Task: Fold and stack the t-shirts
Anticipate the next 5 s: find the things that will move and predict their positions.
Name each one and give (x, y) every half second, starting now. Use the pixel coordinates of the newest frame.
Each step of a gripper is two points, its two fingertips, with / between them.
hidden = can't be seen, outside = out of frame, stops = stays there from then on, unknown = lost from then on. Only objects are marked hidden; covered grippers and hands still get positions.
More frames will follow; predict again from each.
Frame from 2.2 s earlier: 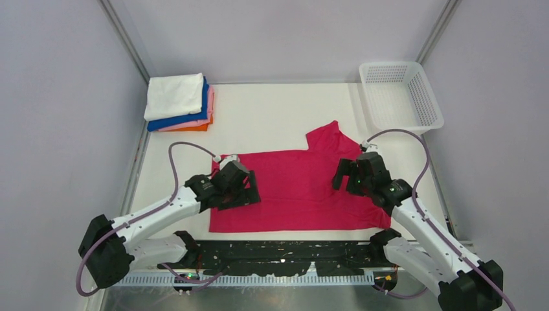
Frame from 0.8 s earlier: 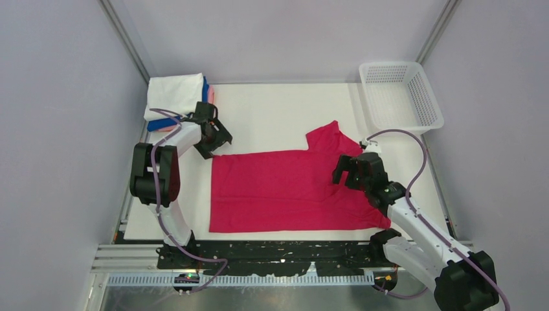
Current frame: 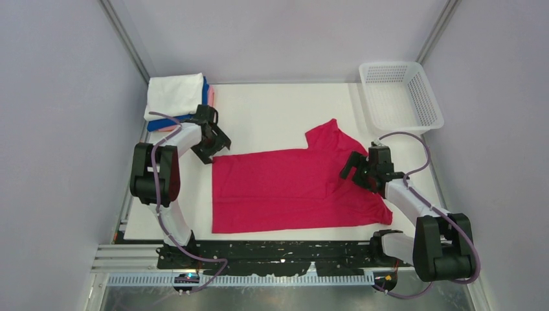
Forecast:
crimson t-shirt: (302, 185) (308, 188) (311, 189) (311, 189) (311, 189) (311, 189) (311, 189) (311, 189) (311, 189) (310, 190) (310, 196)
robot's left gripper: (213, 161)/(227, 149) (218, 161)/(231, 149) (224, 158)/(235, 149) (226, 157)/(231, 154) (227, 157)/(227, 156) (229, 158)/(229, 158) (230, 158)/(231, 158) (230, 159)/(231, 158) (230, 157)/(230, 157) (231, 159)/(232, 159) (229, 167)/(230, 167)
robot's right gripper: (341, 175)/(361, 184) (351, 182)/(372, 194) (349, 178)/(369, 188) (348, 178)/(369, 187) (350, 165)/(371, 174) (338, 121)/(360, 125) (331, 127)/(352, 127) (335, 129)/(347, 129) (342, 132)/(343, 132) (346, 139)/(347, 139) (353, 156)/(355, 156)

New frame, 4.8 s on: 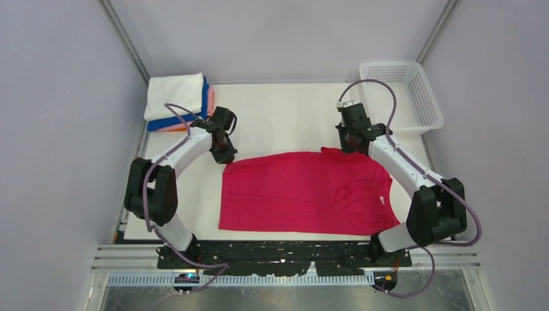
crimson t-shirt: (310, 193) (310, 201) (310, 204) (310, 204) (310, 204) (309, 203) (303, 195) (290, 176) (281, 173) (275, 175) (273, 175)
robot's left gripper: (230, 162)/(230, 162) (225, 173)/(226, 173) (224, 177)/(225, 177) (220, 186)/(226, 183) (212, 180)/(236, 171) (230, 197)/(253, 190) (229, 199)/(250, 189) (231, 208)/(248, 196) (247, 221)/(265, 210) (239, 225)/(262, 219) (224, 206)/(246, 199)
robot's right gripper: (348, 148)/(349, 147) (361, 167)/(362, 167) (361, 175)/(362, 174) (359, 205)/(362, 204) (341, 199)/(367, 198) (341, 192)/(365, 201) (335, 174)/(354, 185) (306, 128)/(324, 136) (269, 111)/(285, 120) (264, 118)/(284, 120) (262, 158)/(284, 154)

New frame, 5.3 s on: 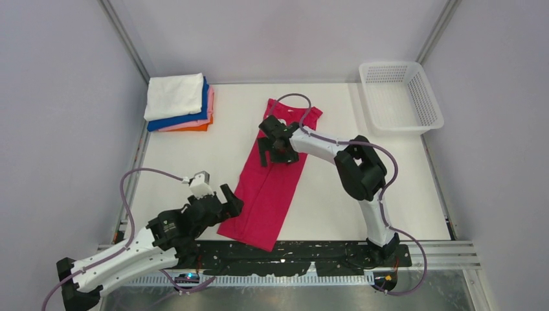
crimson t-shirt: (273, 175) (279, 163) (286, 151) (295, 146) (295, 146) (293, 149) (292, 152) (291, 154) (291, 160) (292, 156) (293, 146)
robot's left gripper: (220, 208)/(242, 201) (217, 208)/(239, 198) (223, 204)/(245, 196) (247, 197)/(262, 194) (257, 198)/(259, 198) (254, 205)/(255, 205) (256, 209)/(256, 209) (253, 211)/(253, 211) (254, 223)/(254, 223) (261, 196)/(261, 196) (264, 166)/(265, 166)
robot's right gripper: (266, 166)/(288, 163) (278, 147)/(300, 147) (291, 123)/(310, 125) (298, 117)/(319, 116) (312, 135)/(335, 137) (301, 196)/(322, 192) (299, 218)/(312, 216) (307, 220)/(308, 220) (308, 233)/(309, 233) (308, 214)/(309, 214) (314, 179)/(315, 179)

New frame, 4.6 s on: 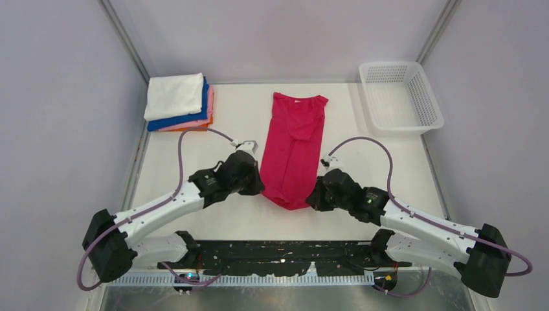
crimson t-shirt: (293, 151) (293, 144) (293, 141) (293, 139) (293, 139) (293, 139) (293, 139) (294, 139) (294, 139) (294, 142) (286, 167)
robot's left gripper: (262, 186)/(263, 186) (265, 158)/(266, 158) (269, 141)/(269, 141) (271, 137)/(272, 137) (256, 126)/(278, 122) (245, 171)/(267, 166) (258, 176)/(264, 174) (262, 177)/(262, 177) (262, 177)/(262, 177) (262, 179)/(263, 179) (254, 211)/(254, 211)
robot's right gripper: (308, 202)/(309, 202) (314, 172)/(314, 172) (315, 155)/(315, 155) (315, 150)/(316, 151) (313, 131)/(331, 140) (310, 169)/(329, 175) (304, 178)/(323, 182) (306, 177)/(319, 180) (308, 183)/(316, 184) (311, 187)/(312, 187) (313, 212)/(313, 212)

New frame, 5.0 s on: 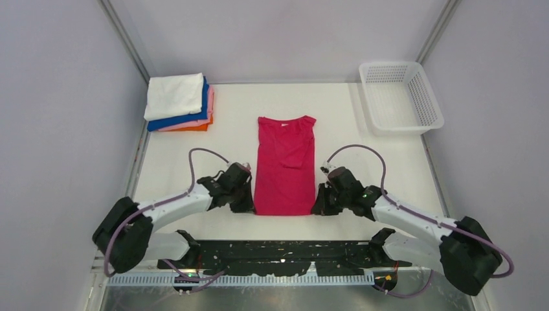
crimson t-shirt: (286, 167) (284, 173) (285, 165) (285, 161) (284, 157) (284, 154) (285, 155) (286, 155) (287, 180) (286, 198) (287, 197)
robot's left gripper: (254, 210)/(255, 210) (250, 215)/(251, 215) (249, 177)/(249, 177) (253, 145)/(253, 145) (257, 130)/(258, 130) (261, 125)/(262, 124) (254, 120)/(275, 113) (274, 131)/(293, 125) (266, 168)/(287, 164) (252, 183)/(275, 180) (243, 198)/(266, 194)
robot's right gripper: (313, 212)/(314, 212) (311, 218)/(312, 218) (316, 183)/(317, 183) (317, 155)/(318, 156) (315, 143)/(316, 143) (316, 139)/(316, 140) (311, 128)/(328, 135) (296, 136)/(310, 144) (297, 161)/(313, 166) (304, 175)/(322, 176) (329, 172)/(350, 177)

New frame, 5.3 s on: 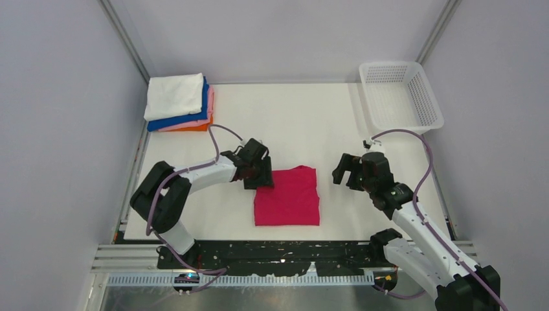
crimson t-shirt: (287, 197) (271, 181) (250, 162) (217, 124) (202, 98) (197, 87) (188, 82) (181, 82) (179, 86) stops
robot's left gripper: (260, 188)/(273, 186) (267, 183)/(268, 183) (238, 143)/(240, 143) (213, 106)/(214, 106) (203, 77)/(205, 78) (199, 68)/(200, 69) (188, 59)/(190, 60) (175, 64)/(176, 64) (169, 68)/(170, 68) (146, 69)/(169, 72) (160, 58)/(186, 55)
robot's right gripper: (333, 174)/(356, 178) (339, 175)/(362, 180) (340, 175)/(363, 180) (341, 177)/(364, 182) (342, 180)/(365, 184) (344, 174)/(367, 179) (345, 173)/(369, 178) (349, 172)/(373, 177) (353, 172)/(377, 178) (354, 170)/(379, 176) (355, 167)/(380, 174)

